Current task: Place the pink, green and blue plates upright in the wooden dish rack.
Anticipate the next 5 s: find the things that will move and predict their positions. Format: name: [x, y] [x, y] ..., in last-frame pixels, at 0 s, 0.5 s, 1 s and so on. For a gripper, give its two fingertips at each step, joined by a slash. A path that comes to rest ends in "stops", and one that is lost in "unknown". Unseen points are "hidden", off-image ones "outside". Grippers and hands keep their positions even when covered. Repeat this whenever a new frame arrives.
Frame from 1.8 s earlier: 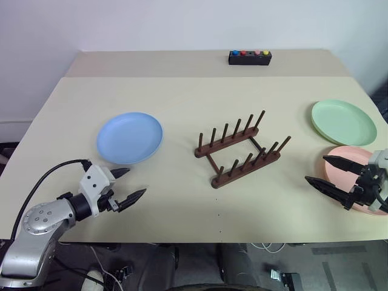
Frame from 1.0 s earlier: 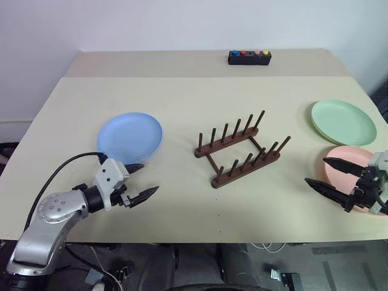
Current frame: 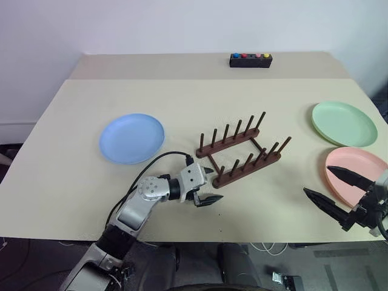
wooden dish rack: [240, 151] [241, 152] [242, 153] [248, 154] [254, 154] [259, 155] [258, 150] [257, 144] [256, 138] stops
left gripper: [215, 170]/[224, 196] [212, 171]/[218, 190] [209, 171]/[213, 184] [212, 170]/[215, 182] [213, 168]/[216, 183] [215, 166]/[218, 184] [213, 172]/[215, 180] [218, 167]/[220, 173] [224, 162]/[226, 165] [218, 163]/[219, 165] [213, 170]/[214, 172]
right gripper: [303, 189]/[326, 167] [288, 191]/[310, 169] [273, 194]/[294, 172] [270, 197]/[291, 176] [274, 200]/[294, 181] [278, 202]/[298, 187] [287, 191]/[297, 184] [285, 178]/[291, 173] [283, 164]/[286, 162] [291, 176]/[302, 168] [313, 191]/[331, 183]

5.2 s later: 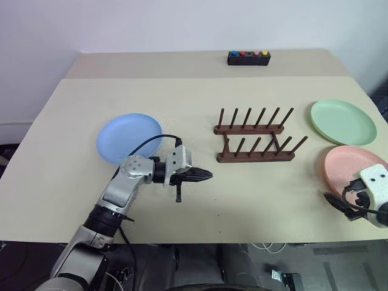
pink plate: [363, 179] [366, 182] [384, 113] [326, 66] [307, 71] [308, 76] [308, 86] [307, 93] [308, 101] [304, 109] [300, 116]
left gripper: [213, 174]/[213, 176] [215, 175]/[215, 178] [216, 173]/[216, 175] [215, 172]/[215, 174] [212, 170]/[212, 172] [211, 164]/[211, 166] [210, 158]/[211, 160] stops
right gripper: [323, 194]/[343, 190] [335, 192]/[339, 190] [372, 139]/[375, 137] [317, 86]/[328, 82] [312, 79]/[321, 78] [316, 81]/[324, 81] [316, 89]/[324, 89] [316, 95]/[325, 94] [317, 104]/[328, 103] [323, 129]/[339, 126] [330, 155]/[350, 149]

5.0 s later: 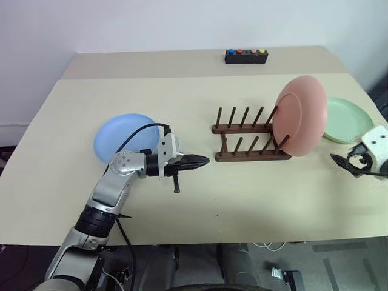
green plate: [344, 122] [354, 116] [340, 107] [306, 81] [272, 55] [263, 61] [264, 83] [264, 86] [264, 96] [266, 103] [268, 109]
right gripper: [330, 155]/[350, 149] [333, 145]/[342, 140] [324, 133]/[330, 129] [299, 112]/[307, 106] [273, 91]/[283, 83] [264, 85]/[274, 79] [268, 90]/[275, 86] [268, 88]/[275, 85] [269, 96]/[276, 94] [270, 100]/[280, 96] [271, 105]/[284, 99]

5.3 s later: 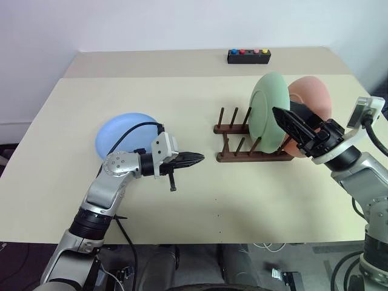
blue plate: [129, 138] [129, 138] [129, 138] [129, 138] [129, 138] [139, 125] [171, 88] [205, 56] [216, 61] [220, 61] [225, 34]
left gripper: [204, 156]/[204, 158] [202, 155]/[202, 157] [170, 131]/[179, 140] [122, 112]/[141, 124] [98, 124]/[111, 129] [108, 119]/[113, 122] [135, 79]/[138, 82] [162, 46]/[166, 49] [173, 47]/[177, 49] [130, 31]/[147, 22] [114, 71]/[139, 68]
right gripper: [272, 108]/[287, 100] [277, 127]/[298, 106] [265, 147]/[284, 114] [249, 161]/[262, 122] [245, 163]/[255, 124] [243, 158]/[255, 120] [234, 141]/[245, 102] [217, 121]/[223, 89] [216, 116]/[216, 103] [215, 113]/[213, 107] [213, 80]/[217, 74]

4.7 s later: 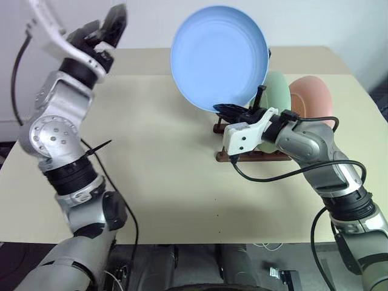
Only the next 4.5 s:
blue plate: [219, 59] [229, 16] [225, 47] [235, 73] [237, 84] [235, 96] [235, 100] [236, 106] [238, 112] [239, 118]
left gripper: [99, 21]/[124, 4] [124, 104]/[149, 110] [167, 124]/[185, 144] [170, 124]/[189, 145] [179, 124]/[197, 148] [181, 126]/[198, 150] [181, 126]/[198, 150] [180, 126]/[197, 150] [178, 127]/[195, 150] [176, 127]/[193, 150]
right gripper: [215, 113]/[213, 106] [212, 59]/[220, 53] [221, 63]/[233, 61] [232, 77]/[240, 77] [233, 85]/[242, 85] [232, 96]/[239, 96] [232, 101]/[239, 101] [247, 111]/[262, 103] [269, 121]/[287, 104] [290, 131]/[312, 105]

